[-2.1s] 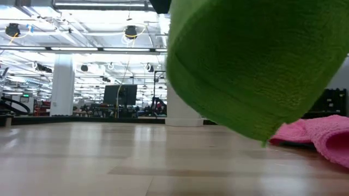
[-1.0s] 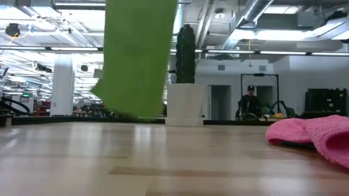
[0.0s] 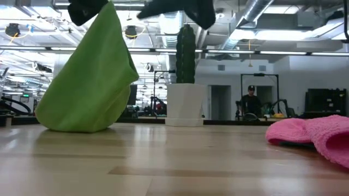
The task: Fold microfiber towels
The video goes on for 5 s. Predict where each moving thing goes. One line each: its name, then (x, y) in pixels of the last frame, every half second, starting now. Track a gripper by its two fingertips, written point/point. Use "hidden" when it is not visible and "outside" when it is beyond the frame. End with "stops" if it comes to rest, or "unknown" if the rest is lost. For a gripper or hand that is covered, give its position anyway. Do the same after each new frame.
green microfiber towel: (90, 79) (87, 76) (88, 75) (101, 72) (122, 64) (202, 42) (173, 51) (150, 57) (149, 57) (151, 57) (148, 60)
robot's left gripper: (113, 13)/(113, 13) outside outside outside outside outside outside outside outside outside outside
robot's right gripper: outside/(140, 20) outside/(135, 18) outside/(118, 17) (111, 11)/(119, 21) outside outside outside outside outside outside outside

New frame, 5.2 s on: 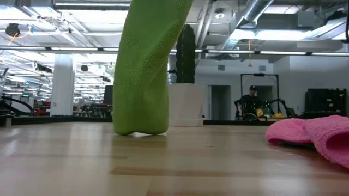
green microfiber towel: (147, 61) (149, 63) (148, 59) (149, 52) (152, 62) (149, 90) (160, 63) (163, 48) (162, 69) (167, 78) (167, 90)
robot's left gripper: outside outside outside outside (77, 20)/(77, 20) (33, 65)/(33, 65) (94, 7)/(94, 7) (100, 6)/(100, 6) (101, 31)/(101, 31) (95, 25)/(95, 25) (66, 60)/(66, 60)
robot's right gripper: outside outside outside (195, 7)/(196, 9) (219, 22)/(221, 23) (246, 60)/(250, 62) (227, 16)/(228, 17) outside (222, 36)/(223, 37) (237, 40)/(238, 41) (253, 64)/(256, 65)

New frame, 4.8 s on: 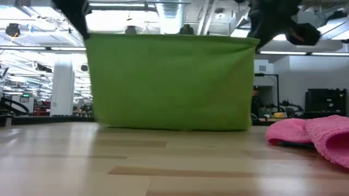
green microfiber towel: (171, 83) (161, 97) (145, 116) (143, 120) (143, 120) (143, 120) (144, 120) (145, 120) (153, 122) (161, 103) (156, 107)
robot's left gripper: (83, 42)/(83, 42) (56, 70)/(56, 70) (48, 68)/(48, 68) (51, 64)/(51, 64) (53, 63)/(53, 63) (53, 64)/(53, 64) (54, 63)/(54, 63) (57, 63)/(57, 63) (37, 60)/(37, 60) (6, 52)/(6, 52) (52, 77)/(52, 77)
robot's right gripper: (246, 54)/(248, 56) (257, 71)/(264, 75) (286, 57)/(305, 72) (236, 7)/(231, 25) (209, 71)/(198, 81) (248, 129)/(227, 130) (244, 131)/(232, 132) (232, 130)/(231, 130) (248, 97)/(248, 98) (294, 98)/(296, 98) (248, 82)/(250, 82)

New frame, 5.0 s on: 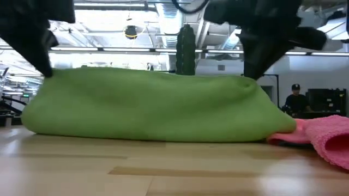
green microfiber towel: (156, 107) (156, 111) (157, 114) (157, 118) (161, 123) (165, 127) (166, 128) (166, 128) (165, 128) stops
robot's left gripper: (52, 77)/(52, 77) (79, 81)/(79, 81) (91, 82)/(91, 82) (82, 94)/(82, 94) (94, 91)/(94, 91) (93, 92)/(94, 94) (113, 97)/(114, 96) (88, 123)/(88, 123) (82, 127)/(82, 127) (79, 128)/(79, 128) (79, 129)/(79, 129)
robot's right gripper: (248, 82)/(250, 82) (248, 94)/(249, 94) (256, 107)/(258, 107) (248, 109)/(252, 108) (252, 110)/(260, 107) (236, 97)/(251, 95) (236, 87)/(251, 90) (249, 117)/(261, 118) (244, 112)/(255, 112) (249, 95)/(259, 95) (255, 122)/(262, 119)

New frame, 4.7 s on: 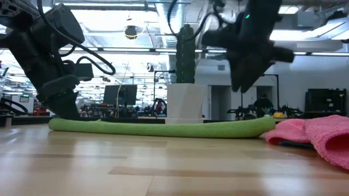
robot's left gripper: (79, 128)/(79, 128) (79, 128)/(79, 128) (94, 112)/(94, 112) (93, 107)/(93, 107) (82, 131)/(82, 131) (81, 135)/(81, 135) (91, 126)/(91, 126) (102, 107)/(102, 107) (95, 123)/(95, 123) (101, 132)/(101, 132) (102, 132)/(102, 132)
robot's right gripper: (234, 92)/(243, 93) (260, 122)/(267, 119) (204, 70)/(213, 74) (195, 130)/(208, 134) (186, 90)/(197, 96) (206, 137)/(217, 138) (199, 110)/(207, 111) (196, 92)/(202, 94) (217, 142)/(222, 142) (212, 66)/(216, 69) (231, 108)/(232, 108)

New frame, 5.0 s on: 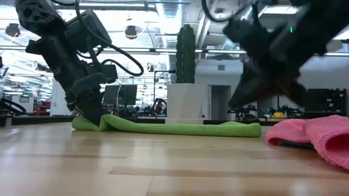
green microfiber towel: (166, 128) (162, 128) (159, 128) (159, 129) (158, 129) (158, 129) (159, 128) (158, 127) stops
robot's left gripper: (102, 132)/(102, 132) (86, 123)/(86, 123) (80, 109)/(80, 109) (55, 134)/(55, 134) (79, 101)/(79, 101) (97, 113)/(97, 113) (97, 129)/(97, 129) (99, 123)/(99, 123) (106, 106)/(106, 106) (90, 125)/(90, 125) (91, 125)/(91, 125)
robot's right gripper: (231, 108)/(232, 108) (240, 142)/(241, 143) (240, 142)/(242, 142) (235, 117)/(236, 118) (234, 74)/(235, 75) (240, 116)/(240, 116) (235, 134)/(236, 134) (232, 118)/(233, 119) (236, 110)/(236, 110) (242, 132)/(243, 133) (203, 93)/(204, 93)

